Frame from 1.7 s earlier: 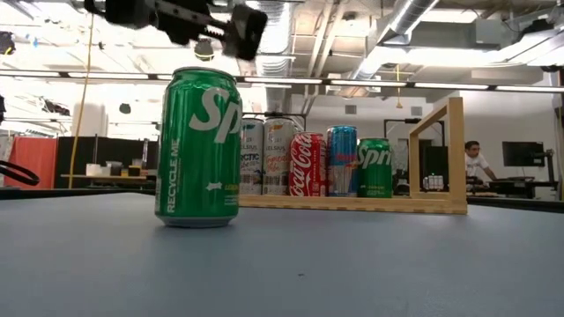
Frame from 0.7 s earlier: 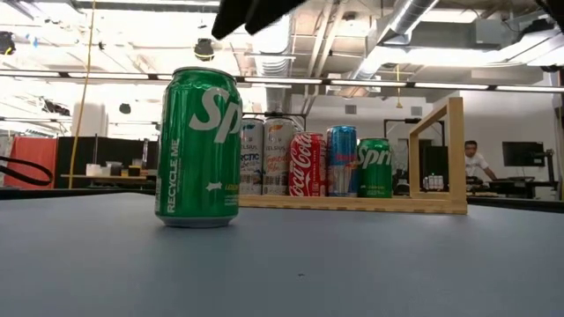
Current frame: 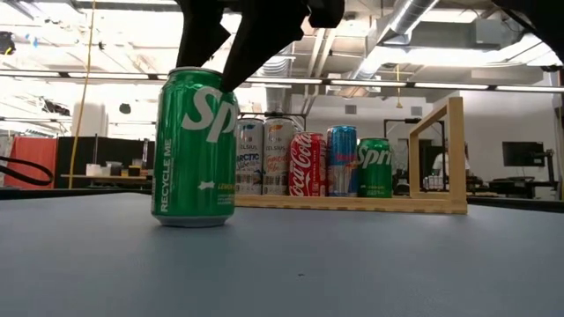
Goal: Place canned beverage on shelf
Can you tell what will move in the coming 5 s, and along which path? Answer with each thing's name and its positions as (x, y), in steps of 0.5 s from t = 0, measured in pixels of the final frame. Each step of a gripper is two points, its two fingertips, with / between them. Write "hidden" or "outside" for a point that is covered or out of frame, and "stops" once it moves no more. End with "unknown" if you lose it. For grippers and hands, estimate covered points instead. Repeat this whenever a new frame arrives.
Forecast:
green Sprite can: (196, 147) (198, 148) (199, 148) (199, 148) (199, 148) (200, 148) (200, 148) (211, 145) (271, 123) (347, 99) (385, 128)
robot's right gripper: (224, 86)/(186, 77) (217, 86)/(186, 84) (240, 80)/(204, 80) (242, 74)/(201, 71) (226, 64)/(183, 64) (225, 82)/(179, 82) (224, 113)/(180, 114) (225, 114)/(199, 120) (255, 94)/(260, 104) (332, 66)/(349, 70) (367, 115)/(391, 114)

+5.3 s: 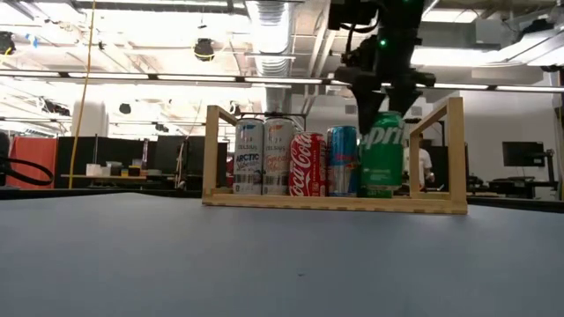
green Sprite can: (383, 150) (389, 166) (384, 166) (380, 167) stops
robot's right gripper: (367, 131)/(389, 127) (370, 148)/(390, 144) (365, 152)/(383, 149) (362, 151)/(381, 148) (363, 152)/(383, 147) (364, 152)/(386, 148) (359, 128)/(381, 124) (390, 115)/(400, 112) (393, 139)/(393, 138) (396, 153)/(396, 153) (392, 152)/(392, 152)

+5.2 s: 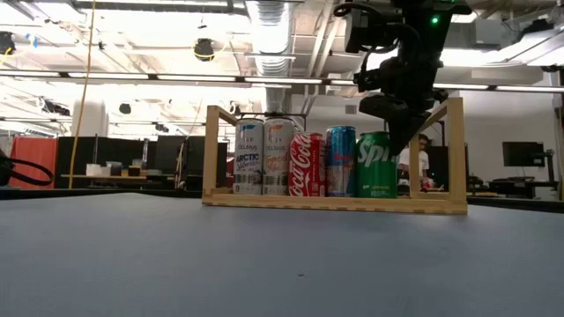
robot's left gripper: outside outside outside outside outside outside outside (124, 15)/outside (132, 42)/outside (121, 50)/outside (129, 59)/(85, 7)
robot's right gripper: (392, 152)/(392, 152) (364, 80)/(364, 80) outside outside outside outside outside outside outside (474, 49)/(474, 49) (474, 58)/(474, 58)

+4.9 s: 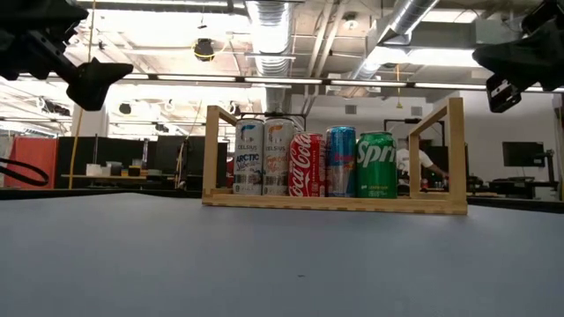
robot's left gripper: (128, 57)/(83, 4) (103, 38)/outside (99, 55)/(7, 4) stops

